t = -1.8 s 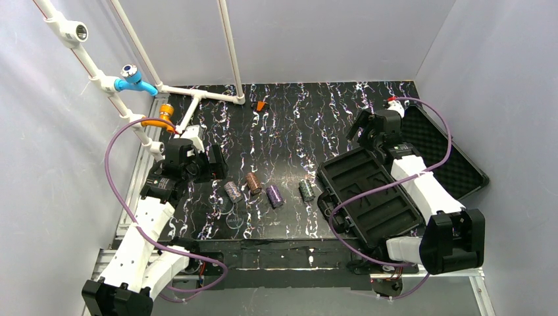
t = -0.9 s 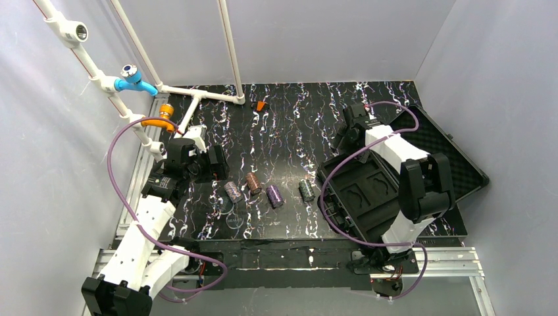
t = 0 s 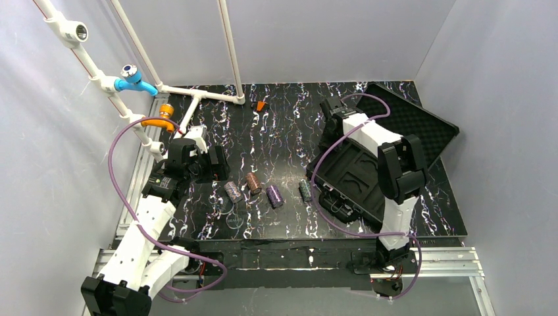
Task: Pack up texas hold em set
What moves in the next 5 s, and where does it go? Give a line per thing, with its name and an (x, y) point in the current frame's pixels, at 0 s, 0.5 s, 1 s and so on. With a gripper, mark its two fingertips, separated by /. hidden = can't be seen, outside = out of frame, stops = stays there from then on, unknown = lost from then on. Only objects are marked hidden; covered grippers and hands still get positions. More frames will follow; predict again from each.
open black poker case: (378, 155) (367, 146) stops
robot's right gripper: (322, 151)/(327, 153) (310, 144)/(316, 146) (301, 136)/(321, 138) (290, 146)/(311, 143) (294, 180)/(312, 174) (303, 193)/(319, 189) (304, 194)/(319, 189) (304, 197)/(318, 193) (297, 196)/(311, 192) (298, 194)/(310, 191) (295, 194)/(306, 191)

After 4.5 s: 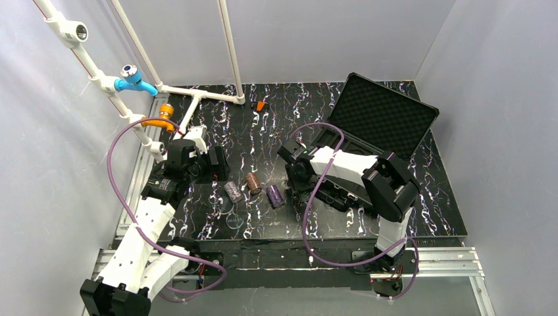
green poker chip stack: (296, 194) (296, 190) (291, 173) hidden hidden hidden (322, 139) stops
robot's left gripper: (206, 168)/(230, 169) (206, 168)/(230, 169) (206, 168)/(230, 169) (206, 168)/(230, 169) (206, 168)/(230, 169) (206, 168)/(230, 169) (199, 180)/(224, 180) stops
robot's right gripper: (298, 194)/(309, 191) (291, 193)/(302, 190) (283, 177)/(294, 175) (289, 155)/(301, 154) (306, 133)/(319, 134) (319, 130)/(330, 134) (318, 132)/(329, 137) (318, 138)/(327, 143) stops

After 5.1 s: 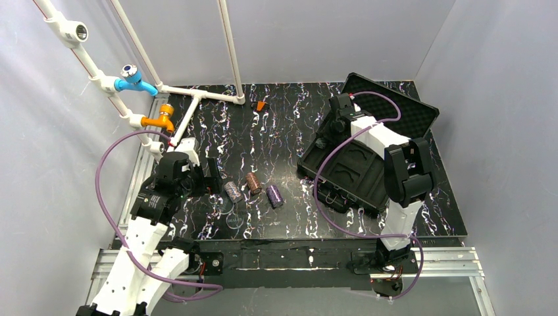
green poker chip stack: (323, 141) (323, 141) hidden hidden hidden hidden hidden hidden (332, 127) hidden hidden
robot's left gripper: (197, 180)/(223, 180) (196, 180)/(222, 180) (196, 180)/(222, 180) (196, 180)/(222, 180) (196, 180)/(221, 180) (195, 180)/(221, 180) (194, 179)/(220, 179) (194, 179)/(220, 179) (194, 179)/(220, 179) (199, 185)/(224, 181) (203, 193)/(226, 186)
robot's right gripper: (319, 135)/(329, 143) (321, 132)/(337, 144) (313, 142)/(322, 145) (311, 151)/(316, 152) (312, 145)/(316, 146) (315, 141)/(319, 142) (319, 138)/(326, 139) (315, 136)/(329, 135) (300, 124)/(323, 121) (315, 137)/(341, 136) (326, 147)/(352, 147)

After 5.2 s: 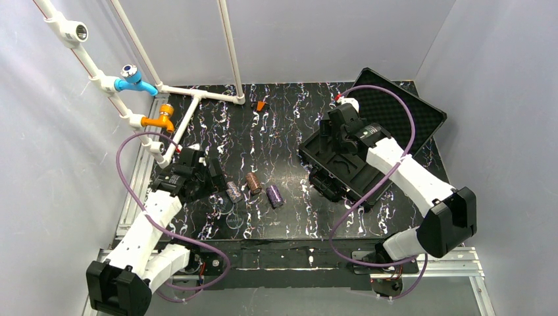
pinkish-grey poker chip stack: (233, 191) (233, 191) (233, 191) (233, 191) (233, 191) (232, 188) (237, 180) (247, 171) (251, 166) (252, 162) (249, 153)
robot's left gripper: (203, 193)/(226, 187) (211, 192)/(230, 186) (221, 192)/(235, 188) (229, 191)/(237, 188) (230, 191)/(238, 188) (228, 185)/(236, 182) (235, 176)/(242, 173) (244, 168)/(250, 165) (248, 163)/(254, 161) (249, 161)/(254, 158) (246, 157)/(252, 155)
robot's right gripper: (326, 147)/(352, 147) (325, 151)/(351, 151) (324, 153)/(349, 153) (323, 153)/(348, 153) (319, 154)/(344, 154) (304, 152)/(326, 152) (286, 152)/(303, 149) (263, 160)/(275, 151) (253, 163)/(262, 153) (247, 162)/(255, 154) (243, 166)/(255, 158)

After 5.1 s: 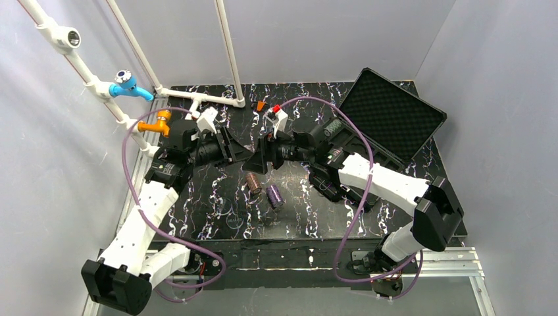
pinkish-grey poker chip stack: (248, 151) (246, 140) (248, 140) (249, 141) (249, 142) (252, 147) (262, 152) (283, 145) (307, 144) hidden hidden
robot's left gripper: (246, 155)/(252, 154) (244, 142)/(250, 142) (245, 141)/(250, 141) (246, 142)/(252, 142) (247, 142)/(252, 143) (245, 142)/(255, 143) (241, 142)/(257, 143) (237, 156)/(254, 156) (227, 174)/(248, 173) (222, 186)/(243, 188) (222, 186)/(243, 188)
robot's right gripper: (243, 166)/(255, 158) (243, 165)/(256, 158) (244, 161)/(254, 153) (244, 159)/(252, 152) (245, 158)/(252, 152) (248, 162)/(255, 157) (260, 163)/(269, 158) (289, 153)/(301, 153) (308, 152)/(321, 153) (318, 143)/(330, 146) (321, 141)/(332, 145)

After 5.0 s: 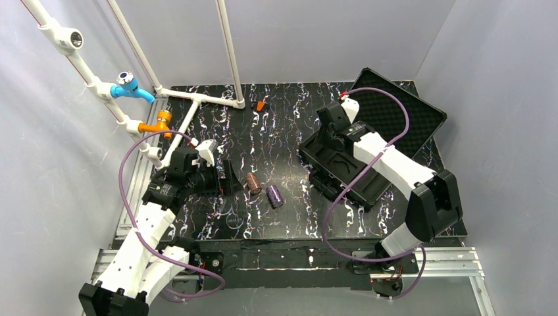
robot's right gripper: (321, 139)/(333, 143) (314, 143)/(324, 149) (313, 140)/(323, 146) (315, 138)/(323, 146) (315, 134)/(323, 142) (313, 126)/(326, 139) (310, 135)/(315, 137) (305, 137)/(307, 137) (311, 136)/(313, 137) (318, 129)/(320, 129) (320, 130)/(322, 130)

